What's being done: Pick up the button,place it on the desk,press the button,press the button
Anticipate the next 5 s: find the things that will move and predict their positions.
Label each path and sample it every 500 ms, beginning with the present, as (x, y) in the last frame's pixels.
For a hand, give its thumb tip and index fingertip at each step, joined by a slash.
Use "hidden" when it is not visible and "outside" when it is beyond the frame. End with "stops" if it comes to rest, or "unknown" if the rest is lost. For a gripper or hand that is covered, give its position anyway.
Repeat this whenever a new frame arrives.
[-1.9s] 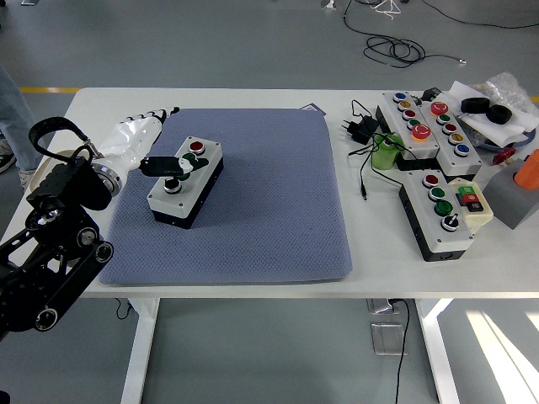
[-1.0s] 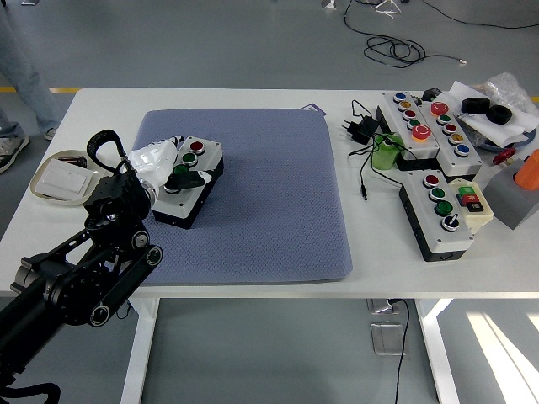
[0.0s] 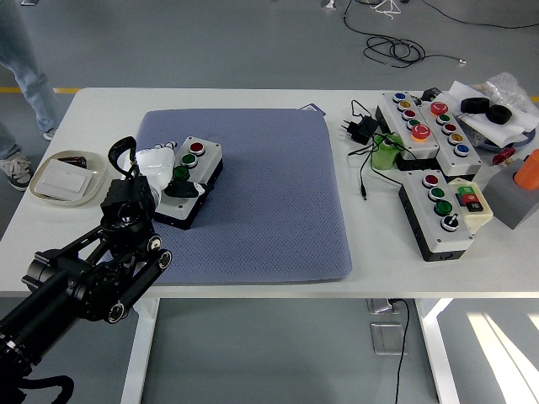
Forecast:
grey four-button control box: (185, 182) (185, 180) (182, 179) (182, 181) (186, 179) (210, 167) (234, 179) (240, 193) (241, 196) (240, 201) (236, 204)
left robot hand: (212, 187)/(176, 145) (213, 194)/(179, 147) (202, 199)/(172, 148) (197, 199)/(169, 150) (199, 198)/(172, 152) (219, 186)/(199, 138) (237, 201)/(232, 149) (242, 215)/(244, 162) (242, 219)/(246, 167) (240, 224)/(245, 172) (237, 227)/(243, 175)

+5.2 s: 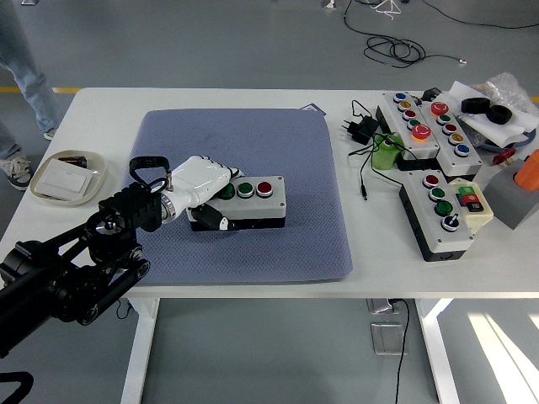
grey four-button control box: (236, 203) (232, 204) (228, 203) (226, 204) stops
left robot hand: (237, 226)/(243, 174) (232, 228)/(242, 176) (228, 227)/(237, 175) (225, 226)/(236, 175) (226, 221)/(235, 175) (232, 190)/(237, 142) (233, 152)/(233, 105) (232, 195)/(241, 158) (235, 211)/(243, 177) (228, 220)/(236, 185) (228, 222)/(236, 185)

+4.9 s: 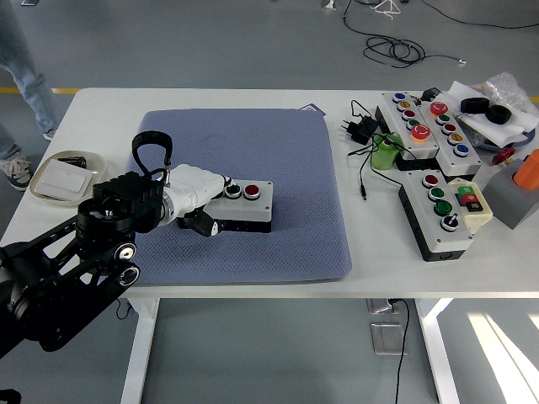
left robot hand: (224, 225)/(232, 187) (243, 209)/(251, 177) (248, 215)/(255, 183) (248, 220)/(254, 186) (244, 220)/(251, 184) (248, 205)/(253, 171) (257, 148)/(254, 116) (202, 98)/(195, 85) (137, 80)/(146, 81) (117, 102)/(133, 104) (122, 133)/(141, 136)

